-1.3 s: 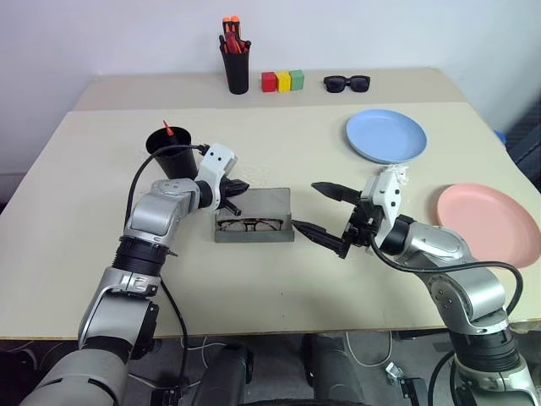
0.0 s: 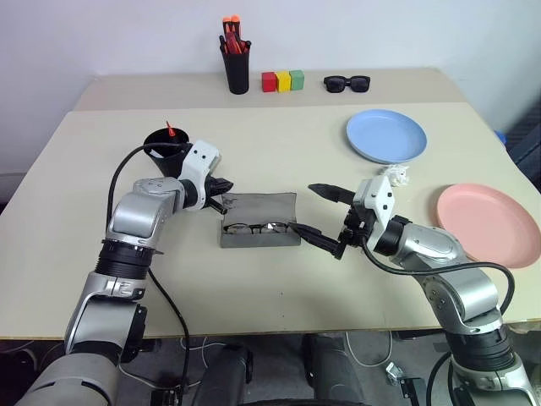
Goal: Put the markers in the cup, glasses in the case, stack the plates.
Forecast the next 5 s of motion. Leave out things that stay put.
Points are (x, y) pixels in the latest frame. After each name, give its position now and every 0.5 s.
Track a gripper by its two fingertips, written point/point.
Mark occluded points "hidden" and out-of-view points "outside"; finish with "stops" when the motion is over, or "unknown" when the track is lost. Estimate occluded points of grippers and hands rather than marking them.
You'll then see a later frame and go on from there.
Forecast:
gray glasses case: (260, 221) (262, 231) (263, 233) (263, 233) (263, 233) (261, 233) stops
pink plate: (489, 225) (489, 225) (489, 225) (492, 223) (506, 213) (483, 176) (405, 133) (402, 134) (401, 134) (401, 134) (396, 133)
left gripper: (231, 185)/(234, 184) (237, 202)/(241, 202) (242, 195)/(249, 202) (247, 153)/(266, 180) (251, 159)/(267, 189) (248, 157)/(267, 186) (244, 152)/(270, 178) (245, 151)/(271, 178) (246, 152)/(272, 179) (249, 153)/(273, 180) (252, 154)/(276, 182)
right gripper: (307, 186)/(287, 223) (308, 186)/(288, 223) (338, 180)/(314, 213) (444, 172)/(410, 190) (473, 193)/(459, 202) (456, 174)/(450, 180) (378, 145)/(372, 151) (412, 115)/(381, 126) (432, 133)/(396, 143) (444, 149)/(413, 158) (449, 149)/(438, 153)

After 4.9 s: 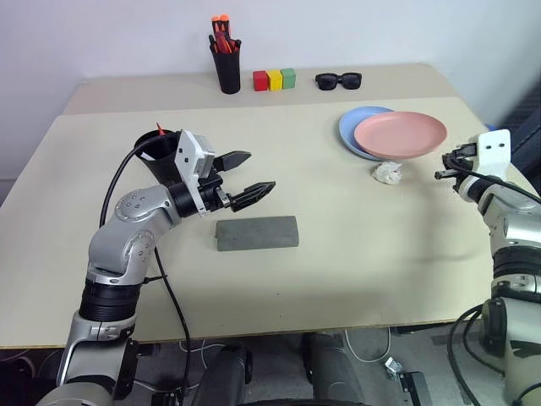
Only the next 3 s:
pink plate: (401, 134) (379, 129) stops
crumpled white paper: (388, 173) (388, 173) (388, 173) (392, 171) (395, 146) (369, 133) (370, 140)
left gripper: (252, 154)/(276, 182) (252, 155)/(276, 184) (249, 157)/(272, 187) (246, 155)/(269, 184) (243, 154)/(268, 182) (241, 153)/(267, 180) (226, 170)/(248, 203)
right gripper: (456, 152)/(445, 156) (418, 138)/(407, 141) (415, 132)/(396, 137) (401, 163)/(381, 174) (407, 146)/(390, 152) (393, 127)/(369, 140) (374, 139)/(359, 162)

